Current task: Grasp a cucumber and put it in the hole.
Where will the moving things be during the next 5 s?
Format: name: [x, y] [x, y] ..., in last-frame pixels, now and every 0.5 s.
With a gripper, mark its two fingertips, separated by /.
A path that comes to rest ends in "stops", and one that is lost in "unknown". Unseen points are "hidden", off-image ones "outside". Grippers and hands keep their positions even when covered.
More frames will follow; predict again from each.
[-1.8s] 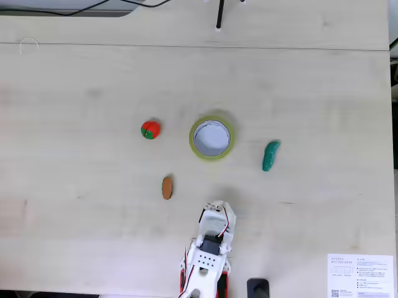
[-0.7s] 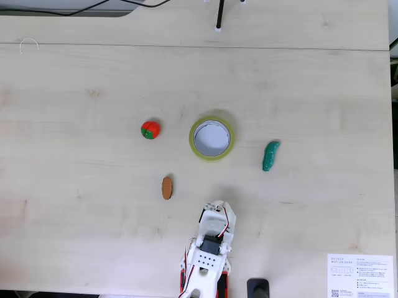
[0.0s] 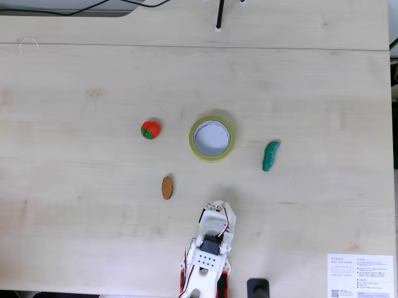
gripper: [227, 205]/[227, 205] [228, 203]/[227, 203] [235, 188]/[234, 187] [262, 169]/[248, 161] [275, 159]/[252, 149] [283, 156]/[261, 146] [281, 158]/[259, 149] [281, 158]/[262, 150] [279, 161]/[268, 156] [276, 165]/[270, 162] [275, 166]/[270, 163]

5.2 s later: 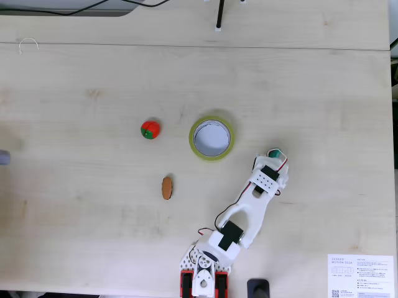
green toy cucumber: [269, 161] [272, 161] [245, 155] [218, 150] [198, 145] [205, 142] [212, 143] stops
gripper: [274, 167]/[269, 165] [278, 164]/[273, 162] [250, 146]/[248, 146] [218, 138]/[218, 138] [202, 134]/[200, 135] [208, 126]/[189, 129] [215, 127]/[181, 132] [234, 139]/[201, 138] [242, 165]/[228, 162] [234, 187]/[230, 186] [232, 193]/[229, 192]

